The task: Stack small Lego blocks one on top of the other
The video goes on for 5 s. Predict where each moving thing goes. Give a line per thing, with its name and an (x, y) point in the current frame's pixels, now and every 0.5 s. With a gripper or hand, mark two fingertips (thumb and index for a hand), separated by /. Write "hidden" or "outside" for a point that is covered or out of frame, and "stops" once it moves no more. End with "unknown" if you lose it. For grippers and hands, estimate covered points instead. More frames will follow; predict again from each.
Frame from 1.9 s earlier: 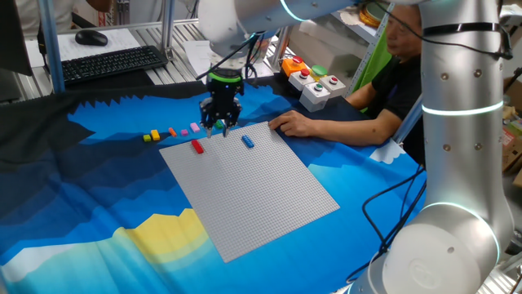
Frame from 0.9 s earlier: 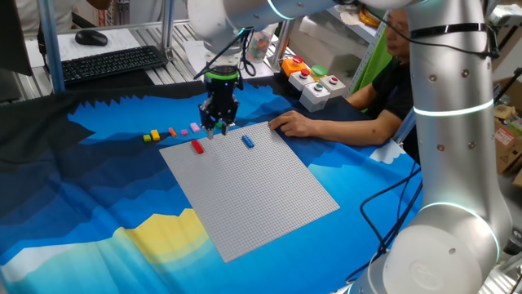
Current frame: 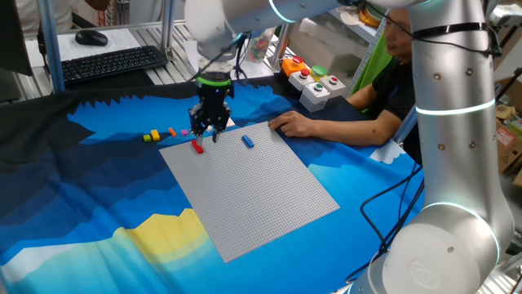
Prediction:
red Lego brick: (197, 146) (197, 146) (197, 146) (198, 146) (198, 146) (199, 147) (200, 148) (200, 148) (202, 153) (203, 158) (203, 159)
gripper: (201, 145)/(213, 143) (196, 149)/(208, 147) (194, 150)/(206, 148) (194, 150)/(206, 148) (197, 150)/(203, 149) (197, 151)/(203, 150) (198, 153)/(204, 152) (199, 153)/(202, 152) (199, 159)/(203, 159) (201, 163)/(205, 162) (201, 164)/(205, 163)

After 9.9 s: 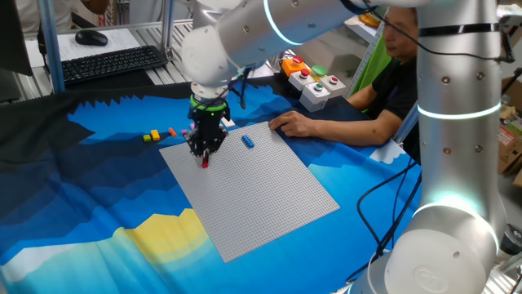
human hand: (277, 123)/(269, 127) (277, 123)/(269, 127) (277, 121)/(270, 127) (278, 112)/(271, 122) (294, 87)/(297, 85) (308, 64)/(316, 52) (304, 65)/(309, 53) (293, 76)/(296, 68) (282, 91)/(280, 87) (272, 109)/(267, 110) (272, 101)/(267, 97)

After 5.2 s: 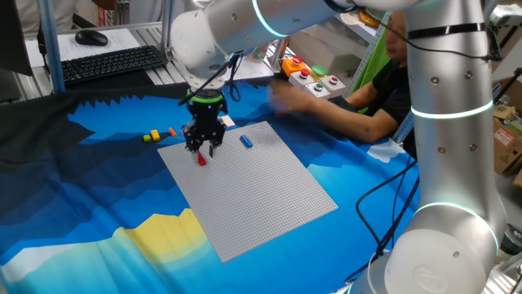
white Lego brick: (227, 121) (227, 121) (227, 121) (227, 121) (227, 121) (227, 121) (227, 121) (227, 121) (228, 121) (232, 119) (235, 147)
human hand: (273, 92)/(268, 85) (291, 72)/(289, 62) (280, 94)/(278, 92) (273, 110)/(267, 112) (273, 111)/(267, 113) (273, 112)/(267, 115) (273, 117)/(267, 122) (267, 118)/(260, 121) (245, 120)/(237, 119) (237, 125)/(233, 122) (244, 147)/(239, 150)
gripper: (197, 160)/(209, 157) (201, 159)/(207, 158) (202, 160)/(202, 160) (200, 155)/(200, 155) (200, 159)/(200, 159) (198, 153)/(198, 153) (197, 136)/(200, 135) (201, 132)/(207, 131) (208, 131)/(213, 129) (205, 132)/(216, 128) (204, 137)/(216, 134)

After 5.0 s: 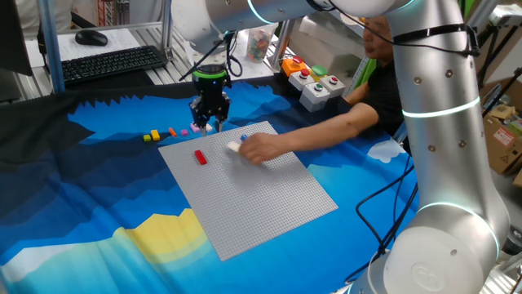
white Lego brick: (235, 147) (219, 146) stops
human hand: (244, 147)/(239, 150) (234, 149)/(227, 151) (225, 147)/(217, 149) (232, 147)/(223, 146) (267, 131)/(260, 134) (269, 127)/(262, 130) stops
gripper: (204, 137)/(216, 133) (205, 139)/(216, 135) (205, 142)/(216, 138) (205, 143)/(216, 139) (210, 145)/(221, 140) (212, 146)/(222, 141) (214, 146)/(224, 141) stops

